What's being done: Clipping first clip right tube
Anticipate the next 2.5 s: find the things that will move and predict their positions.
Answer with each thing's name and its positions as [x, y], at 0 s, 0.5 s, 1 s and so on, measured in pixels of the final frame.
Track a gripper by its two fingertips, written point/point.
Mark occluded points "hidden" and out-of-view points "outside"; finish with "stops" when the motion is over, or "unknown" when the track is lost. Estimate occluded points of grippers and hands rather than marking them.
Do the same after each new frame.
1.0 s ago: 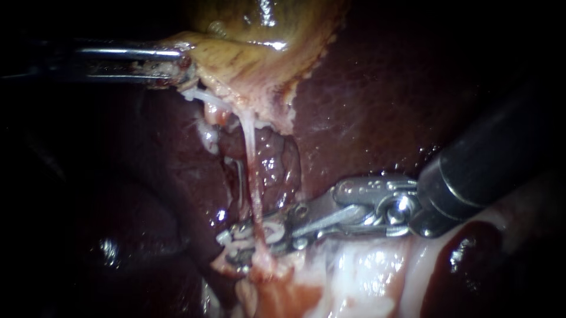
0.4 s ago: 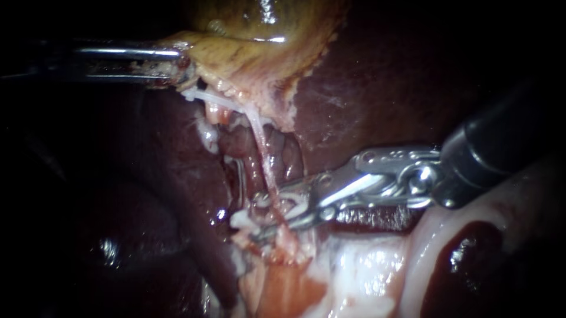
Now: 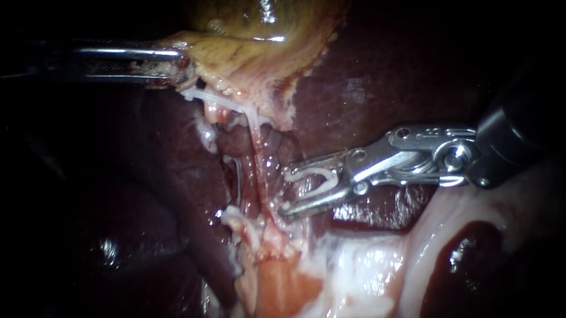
white surgical clip: [312, 185] [310, 202] [276, 232] [265, 253] [256, 252] [249, 239]
thin pink tissue tube: [261, 172] [260, 174] [259, 174] [253, 180] stops
right gripper: [287, 172]/[283, 214] [279, 187]/[279, 232] [246, 215]/[244, 263] [228, 234]/[232, 284] [218, 240]/[222, 280] [212, 237]/[214, 259]

